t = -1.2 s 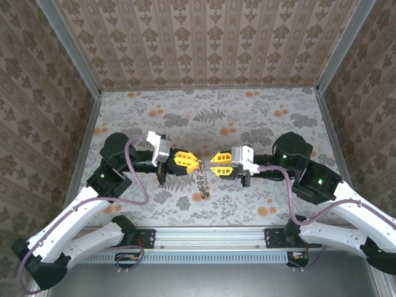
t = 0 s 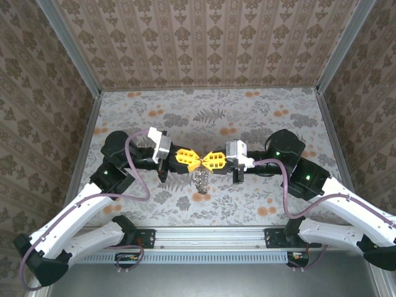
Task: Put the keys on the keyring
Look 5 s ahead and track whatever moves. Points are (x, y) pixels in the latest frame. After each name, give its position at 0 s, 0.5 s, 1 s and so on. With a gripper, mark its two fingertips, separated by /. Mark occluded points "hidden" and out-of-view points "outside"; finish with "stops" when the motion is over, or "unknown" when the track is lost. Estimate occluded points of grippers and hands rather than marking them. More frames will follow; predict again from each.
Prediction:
metal keyring plate with keys: (202, 178) (200, 178) (200, 178) (199, 182) (202, 177) (206, 172) (212, 163) (220, 148) (217, 150) stops
robot's left gripper: (200, 162)/(200, 162) (198, 157)/(199, 163) (199, 163)/(199, 163) (198, 166)/(198, 166) (196, 163)/(196, 163) (193, 162)/(193, 162) (208, 158)/(208, 158) (219, 152)/(219, 152) (210, 160)/(215, 165) (167, 138)/(188, 149) (124, 138)/(147, 137)
robot's right gripper: (202, 163)/(202, 162) (203, 159)/(203, 158) (202, 161)/(202, 161) (201, 169)/(201, 163) (203, 172)/(203, 166) (219, 165)/(235, 143) (241, 147)/(264, 136) (249, 142)/(273, 134) (248, 143)/(271, 136) (259, 145)/(282, 142) (262, 144)/(283, 143)

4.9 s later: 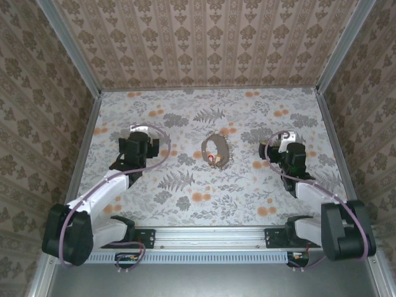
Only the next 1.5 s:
robot's left gripper: (128, 139)/(152, 140) (114, 135)/(136, 133) (115, 137)/(137, 136) (116, 142)/(138, 141)

